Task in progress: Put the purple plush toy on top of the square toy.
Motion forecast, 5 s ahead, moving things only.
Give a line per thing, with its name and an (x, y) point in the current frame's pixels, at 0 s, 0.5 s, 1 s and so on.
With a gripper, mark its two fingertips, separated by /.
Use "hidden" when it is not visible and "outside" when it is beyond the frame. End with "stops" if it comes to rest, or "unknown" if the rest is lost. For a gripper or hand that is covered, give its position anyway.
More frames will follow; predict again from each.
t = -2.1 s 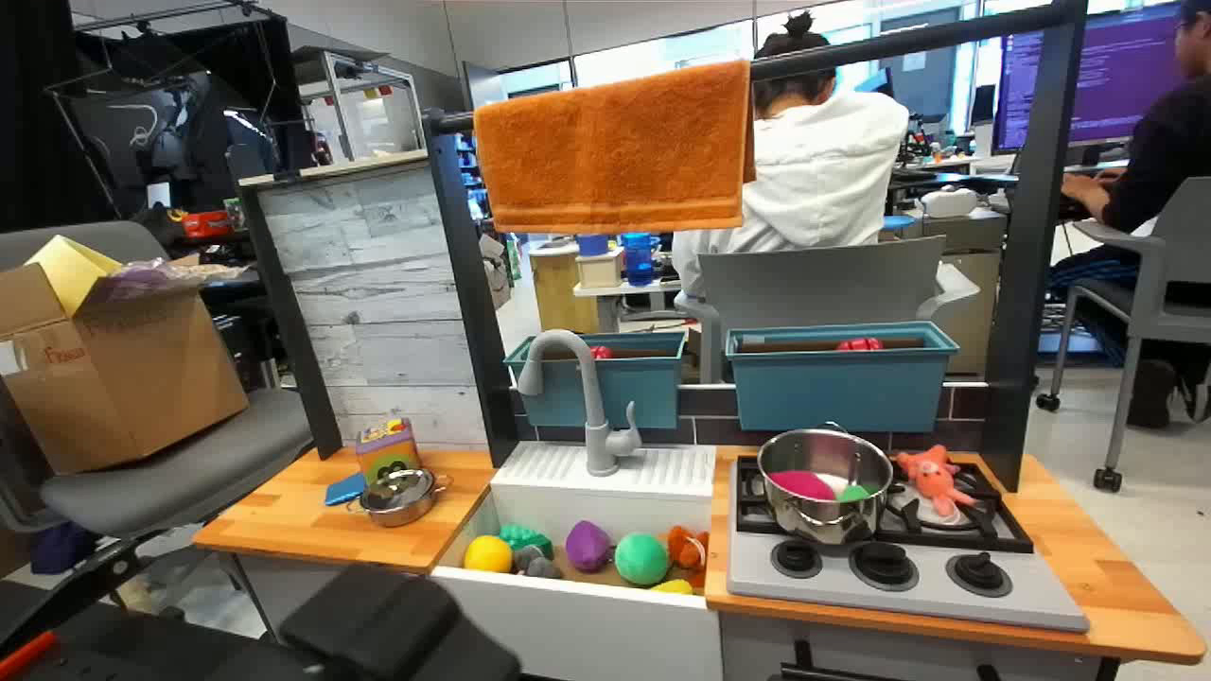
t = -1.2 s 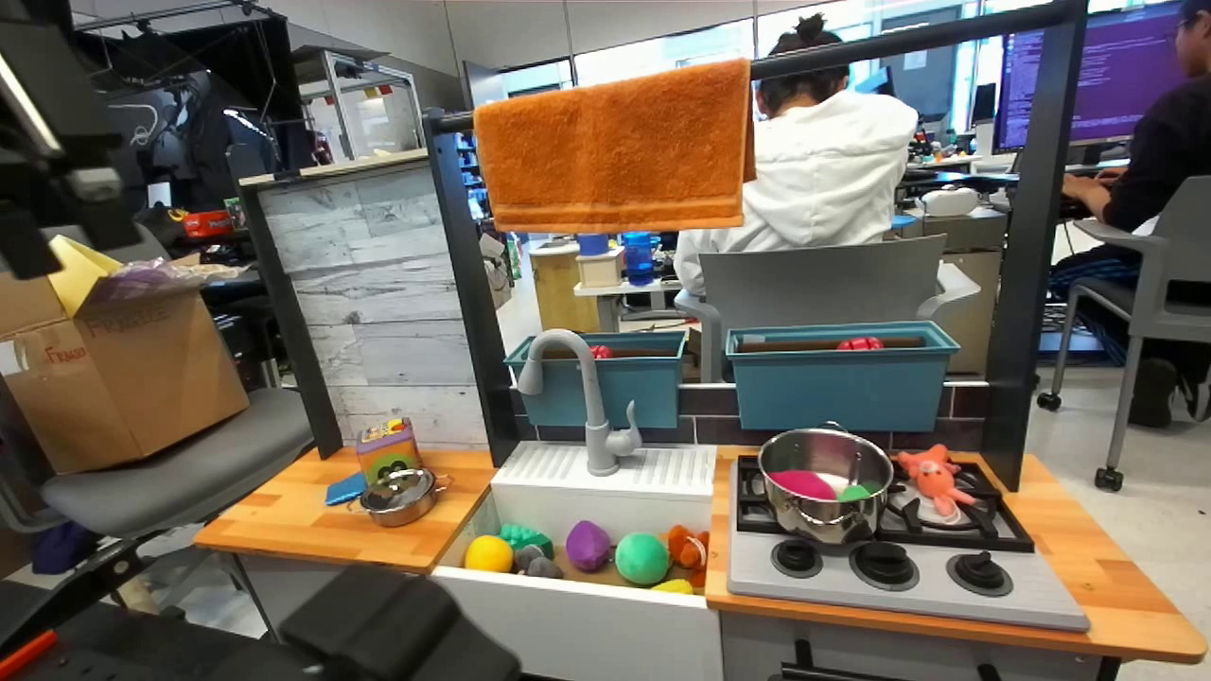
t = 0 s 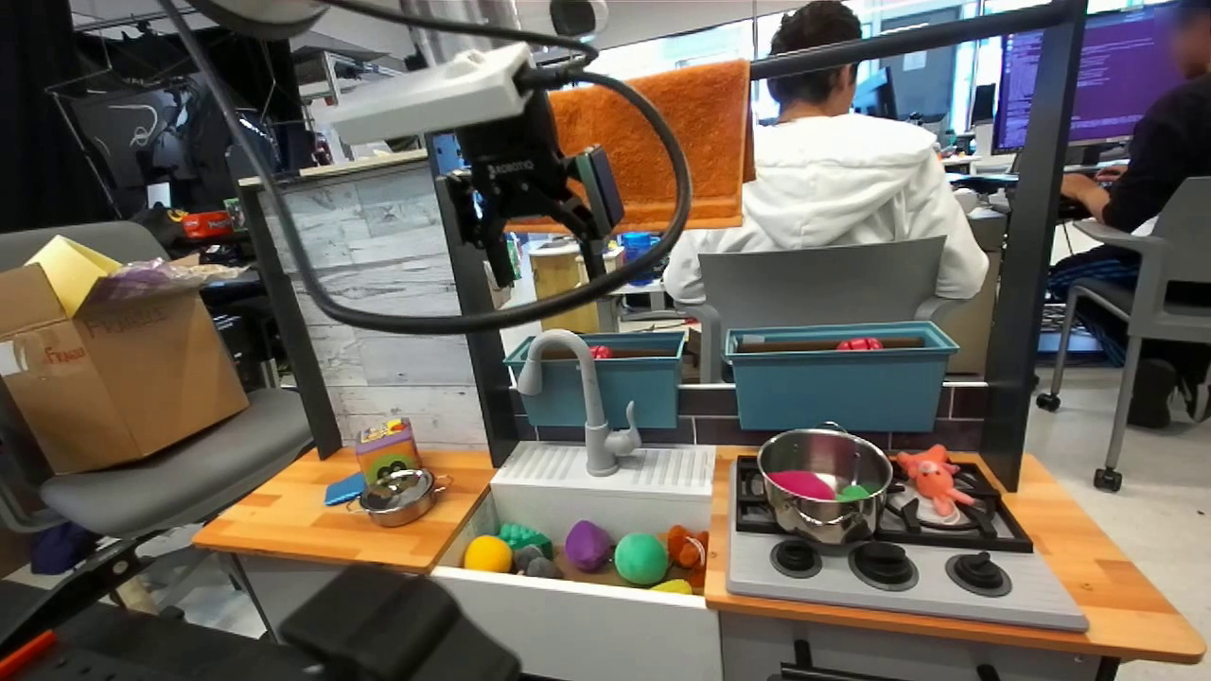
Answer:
gripper: (598, 280)/(514, 284) (602, 345)/(532, 341) (577, 414)/(519, 403) (553, 488)/(503, 470) (570, 549)/(522, 528) (616, 559)/(567, 544) (619, 530)/(570, 523) (605, 537)/(557, 526) (598, 544)/(550, 532) (608, 558)/(563, 548) (588, 560)/(570, 556)

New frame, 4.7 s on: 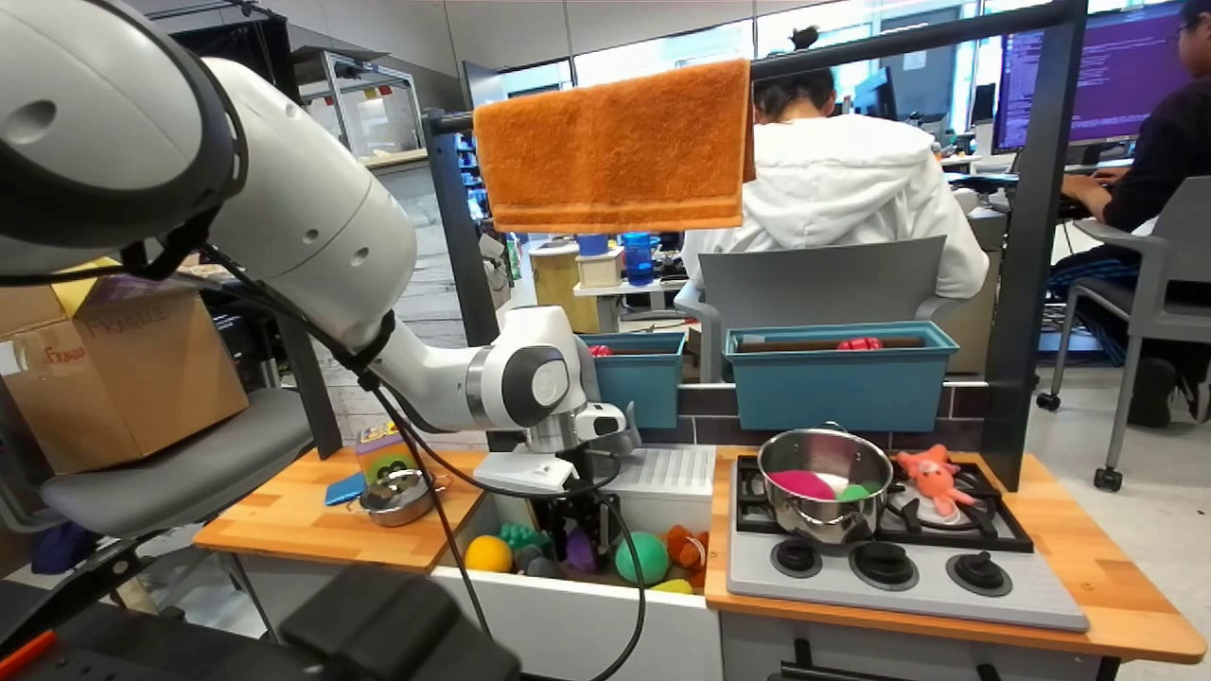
purple plush toy: (581, 549) (572, 549) (543, 539) (501, 503) (464, 473) (429, 444) (394, 414) (379, 401) (357, 406) (359, 410) (364, 413)
gripper: (603, 564)/(567, 556) (584, 558)/(571, 556) (554, 552)/(543, 550) (506, 513)/(496, 511) (463, 487)/(452, 485) (427, 460)/(415, 458) (396, 426)/(384, 427) (386, 413)/(373, 414) (362, 416)/(349, 417) (373, 435)/(360, 436) (379, 436)/(366, 437)

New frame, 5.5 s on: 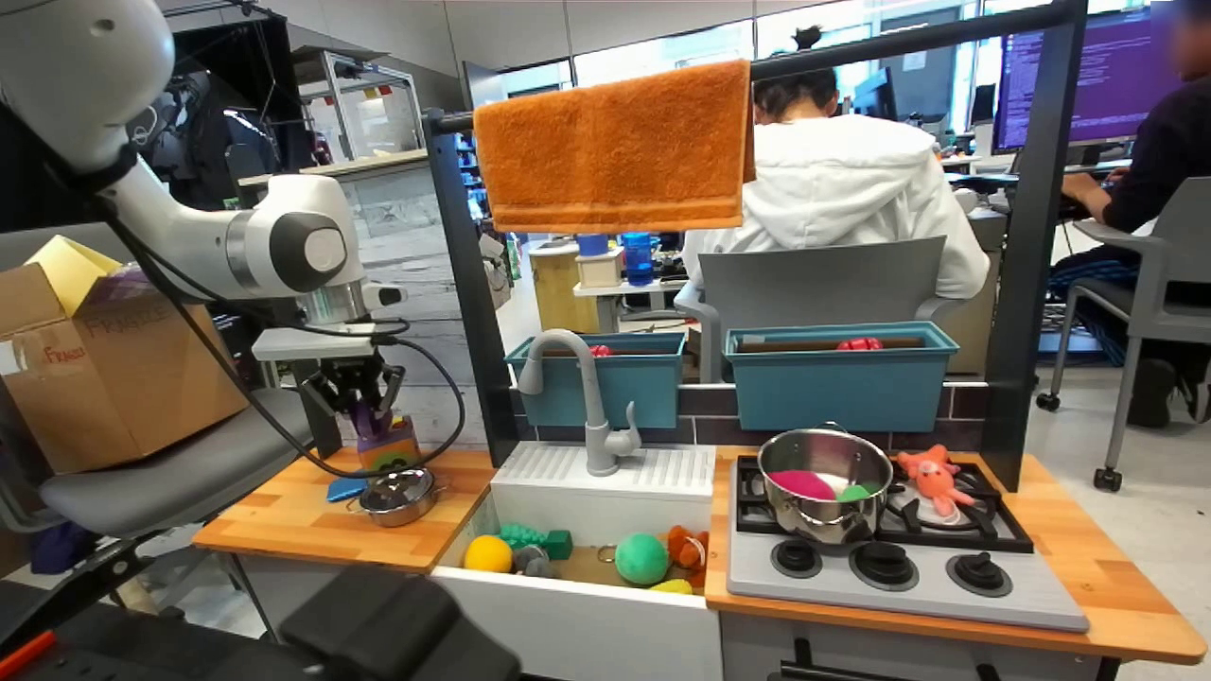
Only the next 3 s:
gripper: (378, 430)/(364, 432) (390, 422)/(377, 423) (398, 418)/(385, 420) (395, 415)/(382, 416) (392, 424)/(379, 426) (388, 426)/(375, 427) (397, 430)/(355, 436)

